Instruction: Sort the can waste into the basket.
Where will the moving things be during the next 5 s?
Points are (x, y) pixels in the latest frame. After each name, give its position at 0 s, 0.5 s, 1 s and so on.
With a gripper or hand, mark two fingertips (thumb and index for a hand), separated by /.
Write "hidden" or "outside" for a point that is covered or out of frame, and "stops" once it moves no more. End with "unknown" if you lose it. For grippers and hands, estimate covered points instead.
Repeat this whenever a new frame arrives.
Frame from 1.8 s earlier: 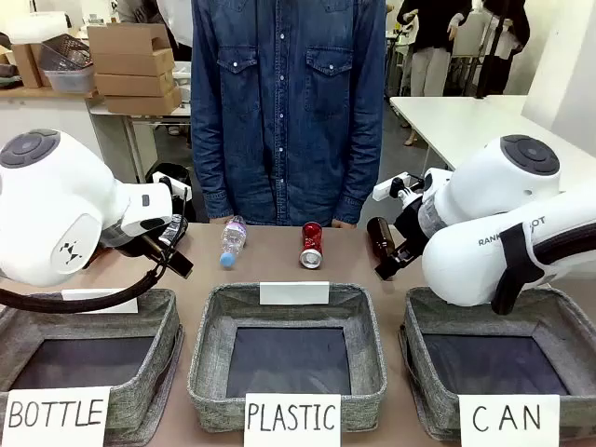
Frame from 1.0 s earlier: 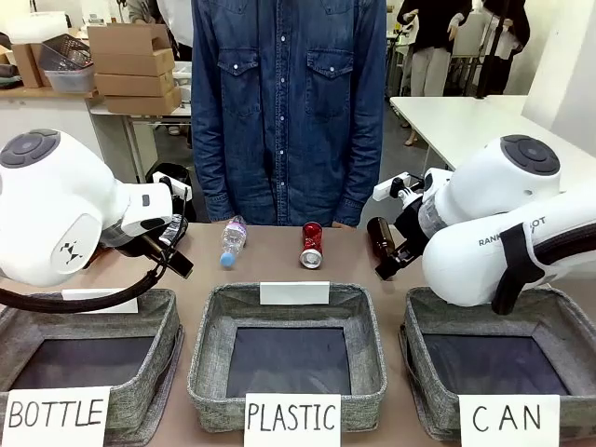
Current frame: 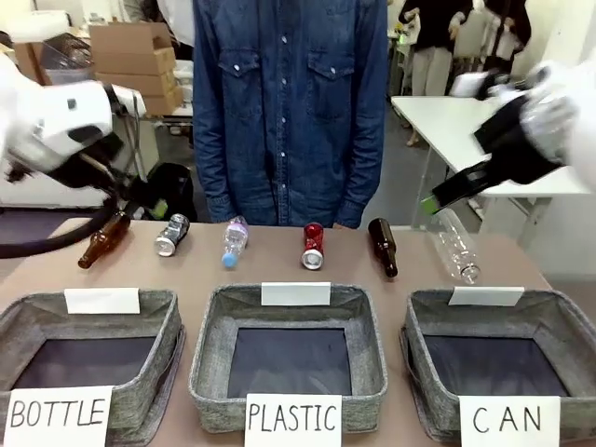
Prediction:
large clear plastic bottle: (453, 244) (453, 244) (453, 244) (453, 244) (454, 245) (435, 231) (343, 169) (305, 185) (267, 201) (277, 354) (283, 353)
hand on the right: (333, 236)/(342, 248) (332, 236)/(341, 248) (332, 235)/(340, 248) (344, 222)/(350, 236) (399, 184)/(404, 201) (412, 217)/(442, 229) (344, 143)/(353, 195) (313, 161)/(325, 213) (282, 179)/(297, 232) (251, 336)/(282, 365) (289, 260)/(307, 278)
robot's left gripper: (155, 205)/(119, 189) (142, 185)/(104, 168) (64, 156)/(74, 174) (19, 120)/(51, 166) (9, 111)/(47, 159) stops
robot's right gripper: (468, 187)/(430, 199) (472, 193)/(434, 202) (526, 194)/(508, 155) (577, 144)/(594, 80) (575, 153)/(589, 89) (527, 165)/(526, 108) (585, 193)/(589, 131) outside (526, 196)/(522, 144) outside (580, 203)/(577, 152)

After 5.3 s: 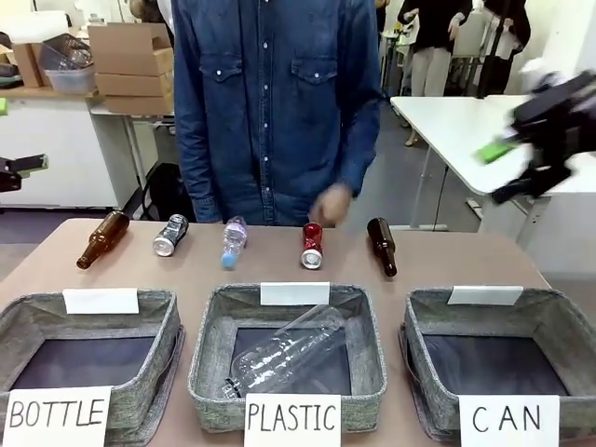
red can: (312, 245) (312, 245) (312, 245) (312, 245) (312, 245) (312, 245) (316, 244) (322, 235) (354, 223) (433, 223) (494, 281)
brown glass bottle: (103, 238) (103, 238) (103, 238) (103, 238) (103, 238) (103, 238) (158, 178) (257, 57) (241, 66) (129, 246) (79, 344)
hand on the left: outside (211, 233)/(202, 245) outside outside (179, 193)/(157, 198) (120, 236)/(89, 237) (163, 169)/(141, 180) (242, 58)/(258, 67) (227, 72)/(243, 75) (136, 228)/(111, 261) (96, 326)/(68, 357)
hand on the right: (312, 214)/(322, 225) (322, 230)/(329, 243) (315, 234)/(322, 246) outside outside outside outside outside outside (334, 236)/(342, 248) (331, 233)/(338, 245)
robot's right gripper: (498, 200)/(485, 158) (363, 220)/(333, 196) (347, 221)/(316, 199) (347, 241)/(309, 228) (331, 254)/(296, 246) (316, 253)/(308, 251) (316, 253)/(314, 252) (317, 253)/(316, 253) (346, 239)/(346, 239) (407, 238)/(407, 237) (481, 326)/(480, 326)

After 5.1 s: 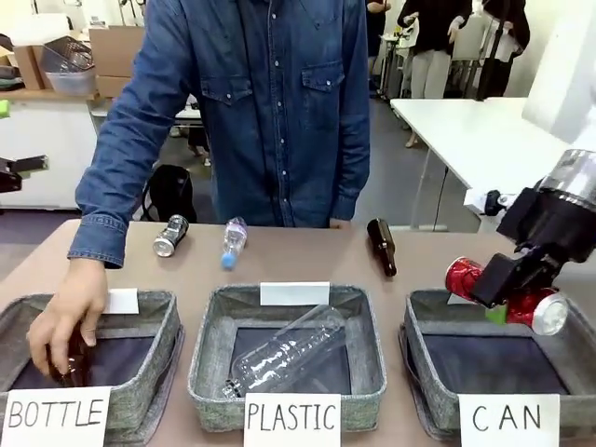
red can: (506, 296) (510, 293) (498, 312) (483, 336) (477, 354) (487, 360) stops
brown glass bottle: (382, 245) (382, 245) (382, 245) (382, 245) (382, 245) (382, 245) (382, 245) (372, 239) (330, 169) (288, 68) (285, 51)
hand on the left: (91, 343)/(63, 372) (119, 296)/(78, 308) (168, 257)/(142, 268) (211, 231)/(201, 243) (210, 233)/(199, 245) (210, 233)/(199, 245) outside outside outside outside (274, 41)/(292, 70)
hand on the right: (330, 232)/(337, 245) (328, 233)/(336, 246) (321, 234)/(330, 247) (313, 234)/(322, 246) (309, 230)/(317, 243) (311, 228)/(318, 240) (322, 217)/(330, 227) (357, 220)/(382, 232) (329, 163)/(332, 176) (307, 75)/(278, 84) (307, 61)/(290, 63)
robot's left gripper: (9, 112)/(46, 159) (9, 112)/(46, 159) (9, 112)/(46, 159) (9, 112)/(46, 159) (9, 112)/(46, 159) (9, 112)/(46, 159) (9, 112)/(46, 159) (9, 112)/(46, 159) (9, 112)/(46, 159) (9, 112)/(46, 159) (24, 127)/(54, 173)
robot's right gripper: (486, 337)/(486, 337) (490, 333)/(490, 333) (507, 325)/(475, 311) (506, 321)/(474, 307) (512, 319)/(473, 301) (482, 268)/(466, 225) (470, 182)/(489, 119) (467, 208)/(477, 147) stops

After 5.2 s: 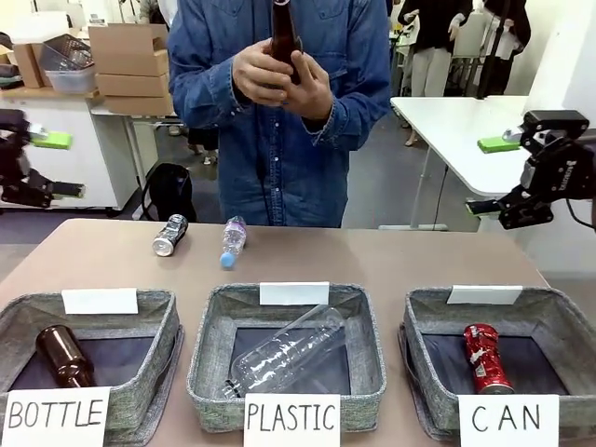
brown glass bottle: (284, 44) (239, 15) (162, 61) (134, 207) (106, 352) stops
small plastic bottle with blue cap: (233, 240) (233, 240) (233, 240) (233, 240) (233, 240) (233, 240) (233, 240) (233, 240) (233, 240) (233, 240) (237, 227)
hand on the left: (274, 41)/(292, 70) (250, 16)/(266, 25) (133, 68)/(183, 95) (130, 204)/(142, 225) (128, 341)/(101, 355) (168, 213)/(148, 222) (207, 225)/(195, 237) (214, 228)/(204, 241) (220, 220)/(212, 234) (238, 215)/(229, 228) (255, 215)/(234, 229)
hand on the right: (306, 55)/(295, 54) (295, 186)/(306, 206) (340, 227)/(346, 239) (336, 225)/(342, 236) (332, 223)/(337, 233) (327, 227)/(334, 239) (318, 229)/(326, 242) (318, 229)/(325, 242) (320, 229)/(327, 242) (324, 231)/(332, 244) (328, 232)/(336, 245)
robot's left gripper: (68, 145)/(81, 188) (6, 140)/(25, 189) outside outside outside outside outside (107, 179)/(86, 199) (146, 189)/(115, 197) (153, 199)/(123, 207) (126, 184)/(98, 199)

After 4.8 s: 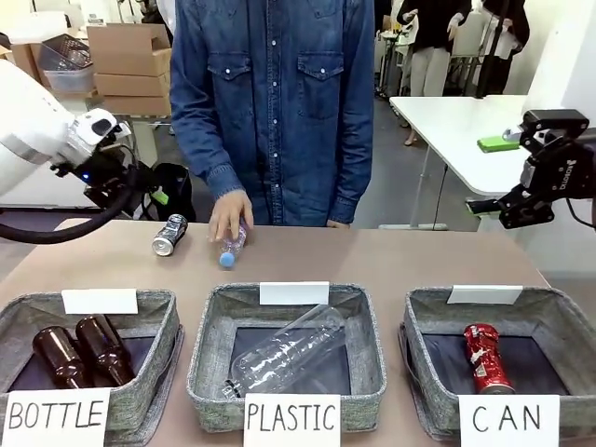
small plastic bottle with blue cap: (233, 240) (244, 206) (269, 64) (279, 105) (255, 242) (231, 359) stops
hand on the left: (251, 227)/(235, 238) (262, 196)/(232, 215) (254, 62)/(258, 62) (264, 83)/(275, 99) (265, 215)/(261, 242) (264, 314)/(246, 342) (268, 218)/(254, 221) (246, 221)/(234, 229) (223, 224)/(214, 237) (224, 225)/(215, 238) (238, 227)/(228, 240)
hand on the right: (327, 232)/(335, 245) (329, 233)/(338, 246) (330, 233)/(339, 246) (334, 233)/(341, 246) (337, 231)/(345, 244) (340, 230)/(347, 243) (339, 232)/(347, 245) (330, 229)/(337, 242) (320, 226)/(327, 239) (323, 229)/(331, 242) (338, 233)/(346, 246)
robot's left gripper: (161, 199)/(131, 211) (61, 177)/(41, 201) (52, 179)/(36, 205) (104, 177)/(86, 203) (6, 165)/outside (17, 166)/(3, 199) (83, 171)/(60, 196) (104, 179)/(79, 200) (168, 201)/(139, 209) (189, 236)/(160, 237) (175, 241)/(169, 241)

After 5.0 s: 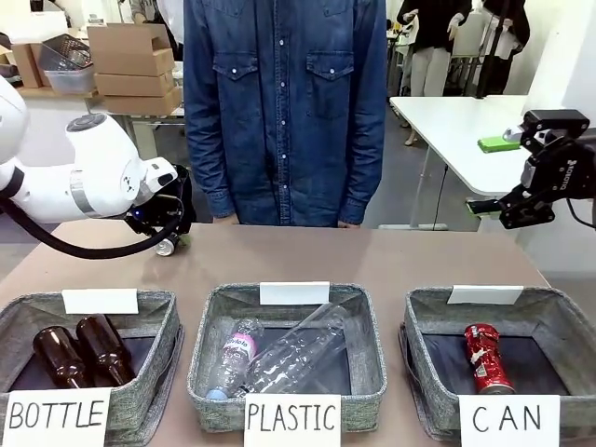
black and silver can: (170, 235) (170, 235) (160, 216) (142, 168) (55, 243) (60, 254) (206, 244) (395, 231) (493, 248) (500, 285) (496, 292)
robot's left gripper: (175, 241)/(169, 241) (177, 241)/(164, 241) (169, 224)/(156, 225) (139, 189)/(135, 188) (45, 268)/(59, 249) (50, 279)/(64, 262) (134, 264)/(147, 243) (393, 217)/(398, 199) (504, 272)/(507, 257) (483, 300)/(488, 286) (482, 305)/(491, 280)
robot's right gripper: (470, 207)/(480, 146) (470, 207)/(480, 146) (470, 207)/(480, 146) (470, 207)/(480, 146) (470, 207)/(480, 146) (470, 207)/(480, 146) (520, 234)/(525, 173) outside outside stops

